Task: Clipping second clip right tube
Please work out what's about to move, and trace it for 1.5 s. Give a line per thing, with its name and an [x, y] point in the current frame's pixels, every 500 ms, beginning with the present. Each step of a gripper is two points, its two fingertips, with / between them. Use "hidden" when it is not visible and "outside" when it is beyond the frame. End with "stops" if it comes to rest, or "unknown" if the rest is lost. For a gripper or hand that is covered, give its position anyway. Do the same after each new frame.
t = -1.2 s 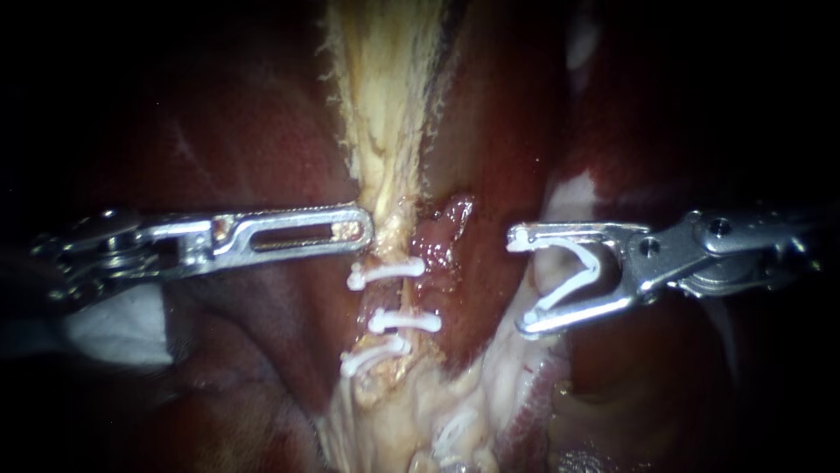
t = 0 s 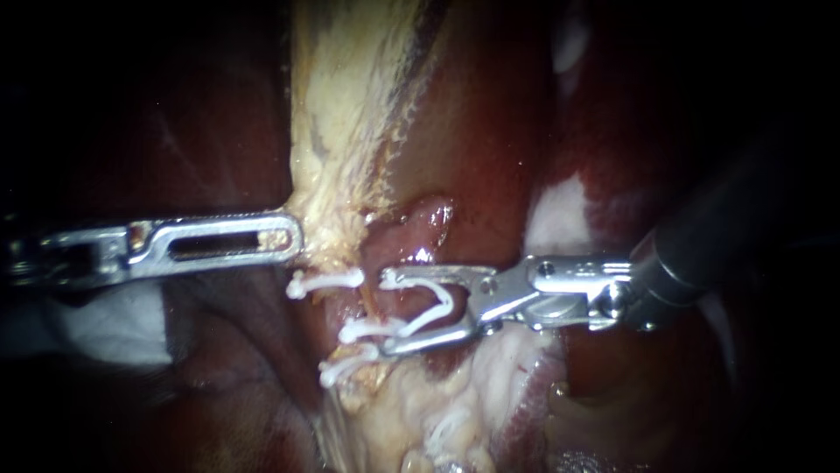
white surgical clip: [417, 309] [377, 319] [361, 347] [367, 339]
right gripper: [382, 277]/[379, 349] [348, 284]/[340, 360] [327, 319]/[316, 382] [335, 336]/[332, 351]

